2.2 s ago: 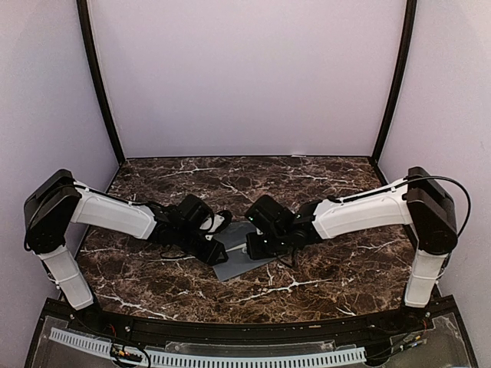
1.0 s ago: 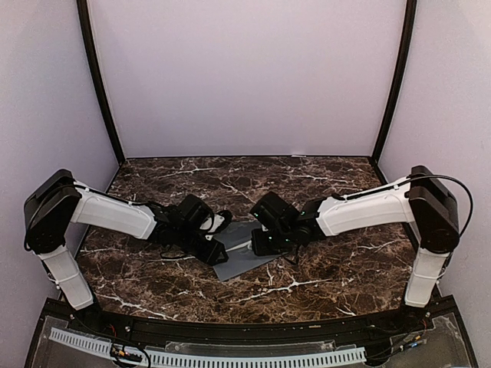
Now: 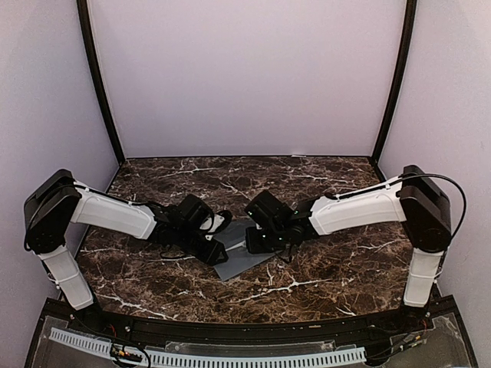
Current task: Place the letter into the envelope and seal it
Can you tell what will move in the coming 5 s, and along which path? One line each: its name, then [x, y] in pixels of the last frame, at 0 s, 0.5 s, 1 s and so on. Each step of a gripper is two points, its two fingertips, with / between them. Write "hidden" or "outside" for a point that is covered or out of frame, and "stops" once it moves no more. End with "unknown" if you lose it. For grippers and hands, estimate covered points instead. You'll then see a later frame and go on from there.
robot's right gripper: [250, 245]/[255, 245] [257, 241]/[263, 241] [246, 250]/[251, 249] [244, 252]/[250, 252] [257, 245]/[263, 245] [247, 256]/[253, 255] [247, 255]/[253, 255] [259, 250]/[265, 249] [256, 250]/[262, 249] [239, 256]/[244, 255] [258, 249]/[264, 248]

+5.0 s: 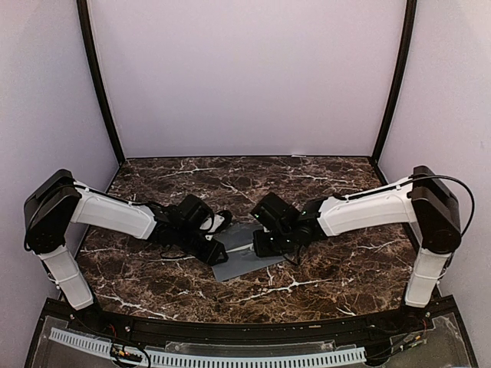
gray envelope: [245, 251] [246, 251] [246, 251] [246, 251] [246, 251] [246, 252] [241, 249] [219, 233] [223, 237] stops
white and green glue stick: [260, 245] [268, 233] [287, 202] [283, 198] [281, 200] [280, 201] stops
robot's left gripper: [217, 255]/[226, 260] [214, 244]/[227, 251] [202, 182]/[222, 186] [222, 218]/[236, 219] [232, 226]/[240, 226] [236, 229]/[238, 229] [227, 227]/[228, 227] [205, 216]/[205, 216] [207, 223]/[216, 227] [213, 227]/[224, 230] [218, 227]/[229, 230]
robot's right gripper: [257, 249]/[263, 249] [264, 235]/[270, 234] [285, 201]/[290, 203] [282, 198]/[287, 199] [281, 199]/[285, 200] [280, 201]/[284, 202] [279, 203]/[284, 204] stops

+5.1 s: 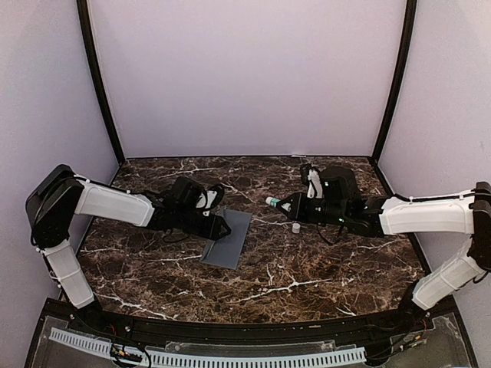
robot's left gripper: [220, 229]/[230, 232] [223, 236]/[233, 238] [223, 241]/[232, 242] [226, 234]/[235, 234] [226, 230]/[236, 230] [228, 235]/[237, 236] [228, 236]/[237, 236] [230, 229]/[239, 229] [224, 232]/[234, 232] [228, 237]/[235, 237] [229, 236]/[237, 235]

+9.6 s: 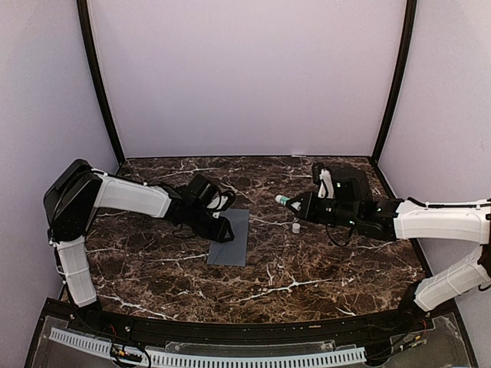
gray envelope: [229, 237] [229, 237] [228, 237] [228, 237] [226, 237] [225, 236] [224, 236] [222, 236] [222, 238] [230, 247] [235, 253]
white and green glue stick: [289, 203] [289, 204] [289, 204] [289, 204] [289, 204] [289, 204] [288, 204] [288, 205] [284, 209] [260, 227] [249, 237]
robot's left gripper: [224, 236]/[233, 238] [230, 227]/[239, 229] [231, 232]/[239, 234] [231, 236]/[239, 237] [231, 224]/[239, 225] [211, 221]/[227, 225] [203, 217]/[225, 224] [202, 225]/[217, 231] [206, 225]/[208, 226] [217, 225]/[218, 225] [222, 233]/[222, 233]
robot's right gripper: [288, 203]/[293, 204] [288, 203]/[293, 205] [288, 203]/[293, 205] [288, 203]/[293, 205] [288, 203]/[293, 205] [288, 204]/[293, 205] [287, 205]/[292, 206] [287, 206]/[292, 207] [286, 207]/[291, 208] [259, 224]/[263, 223] [246, 241]/[251, 239]

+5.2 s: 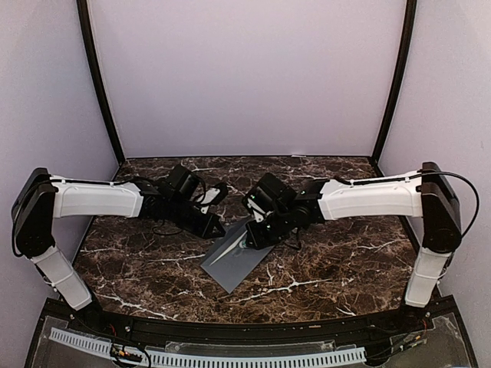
white and green glue stick: [251, 238] [252, 240] [250, 241] [250, 243] [248, 245] [244, 249] [241, 250] [240, 250] [243, 246] [247, 242] [249, 241]
robot's left gripper: [223, 234]/[224, 234] [224, 240]/[224, 240] [224, 243]/[224, 243] stops
robot's right gripper: [248, 244]/[254, 242] [250, 245]/[255, 243] [249, 246]/[254, 244] [249, 248]/[254, 246] [245, 252]/[250, 250] [240, 256]/[245, 254] [235, 258]/[241, 257] [236, 257]/[241, 255] [241, 251]/[246, 249] [246, 245]/[252, 244] [244, 248]/[249, 247]

